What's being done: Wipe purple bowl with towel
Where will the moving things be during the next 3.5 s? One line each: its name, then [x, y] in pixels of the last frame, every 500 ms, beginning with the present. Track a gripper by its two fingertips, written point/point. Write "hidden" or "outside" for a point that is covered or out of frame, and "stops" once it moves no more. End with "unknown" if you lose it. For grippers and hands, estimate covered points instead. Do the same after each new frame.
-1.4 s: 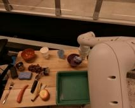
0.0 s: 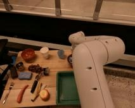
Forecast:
robot's right gripper: [76, 56]/[77, 56] [78, 59]/[78, 59] [78, 57]/[79, 57] [76, 53]/[76, 54] [74, 58]/[75, 58] [79, 56]/[80, 57] [77, 53]/[78, 54] [75, 58]/[76, 58]

